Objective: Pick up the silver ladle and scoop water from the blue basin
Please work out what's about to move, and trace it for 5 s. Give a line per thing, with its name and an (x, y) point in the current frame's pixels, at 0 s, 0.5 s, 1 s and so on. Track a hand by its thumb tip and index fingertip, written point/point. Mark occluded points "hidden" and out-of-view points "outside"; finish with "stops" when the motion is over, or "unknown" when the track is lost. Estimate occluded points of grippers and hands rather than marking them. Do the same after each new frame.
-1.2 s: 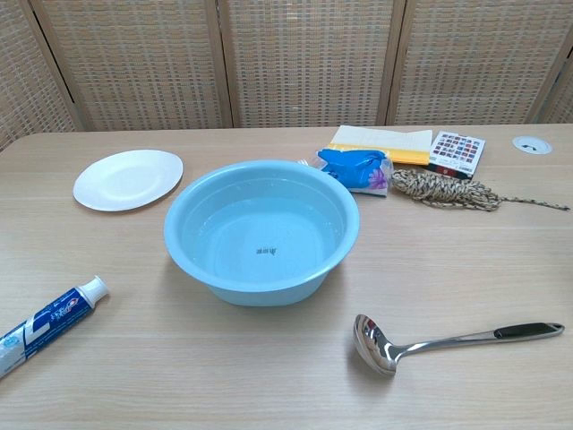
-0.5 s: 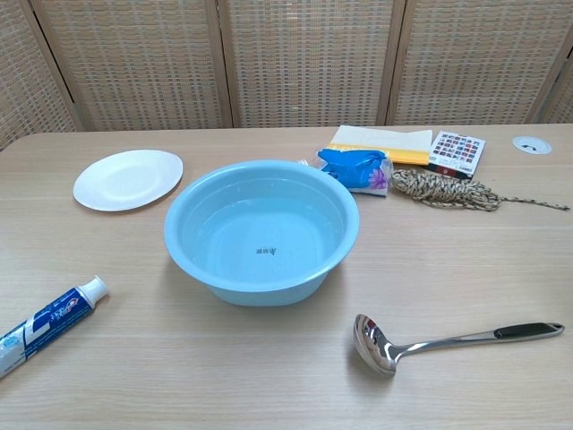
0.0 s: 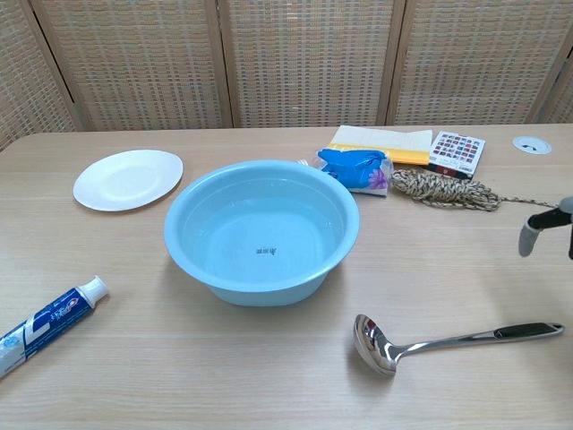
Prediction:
silver ladle: (444, 343) (444, 343) (444, 343) (444, 343) (444, 343) (445, 344) (450, 325) (449, 275) (409, 223) (335, 173) (312, 187)
robot hand: (571, 296)/(524, 254) (549, 330)/(521, 294) (522, 340)/(504, 313) (509, 342)/(494, 321) (505, 343)/(492, 325) (507, 343)/(498, 327) (522, 312)/(511, 297) (532, 251)/(518, 236) (493, 191)/(479, 177) (406, 133)/(396, 124) (367, 147)/(359, 138)

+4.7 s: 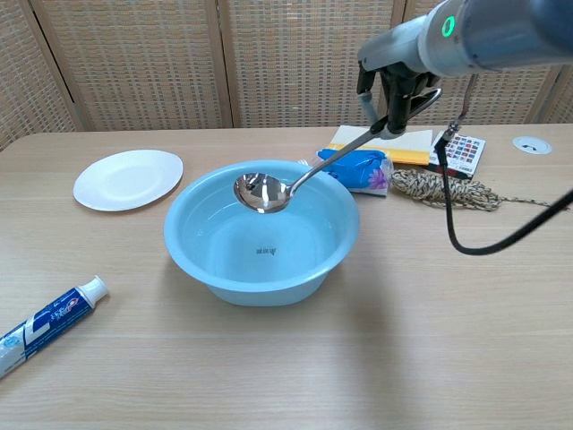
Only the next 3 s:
silver ladle: (321, 167) (306, 200) (293, 208) (294, 227) (297, 238) (313, 193) (318, 171)
robot hand: (381, 133)/(374, 124) (357, 156)/(348, 148) (341, 170)/(331, 160) (344, 191)/(334, 181) (351, 200)/(341, 192) (365, 159)/(358, 150) (372, 139)/(366, 129)

